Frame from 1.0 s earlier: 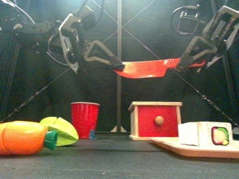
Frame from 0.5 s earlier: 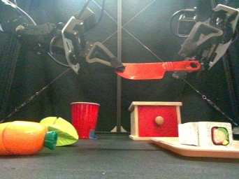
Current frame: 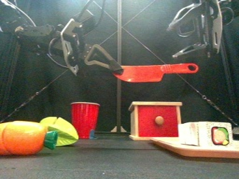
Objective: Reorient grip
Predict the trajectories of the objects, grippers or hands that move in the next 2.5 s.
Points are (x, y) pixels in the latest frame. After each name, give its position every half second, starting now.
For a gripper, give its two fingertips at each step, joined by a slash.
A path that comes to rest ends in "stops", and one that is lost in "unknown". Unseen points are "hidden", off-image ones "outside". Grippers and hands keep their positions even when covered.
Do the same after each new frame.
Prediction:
red plastic knife: (152, 72) (152, 72) (152, 74) (152, 75) (160, 78) (167, 86)
left gripper: (122, 72)/(121, 72) (123, 72)/(121, 72) (123, 73)/(121, 74) (123, 75)/(121, 75) (128, 78)/(127, 78) (134, 86)/(132, 86)
right gripper: (168, 30)/(173, 56) (183, 44)/(194, 61) (179, 53)/(184, 65) (189, 63)/(182, 71) (198, 71)/(181, 83) (197, 89)/(192, 92)

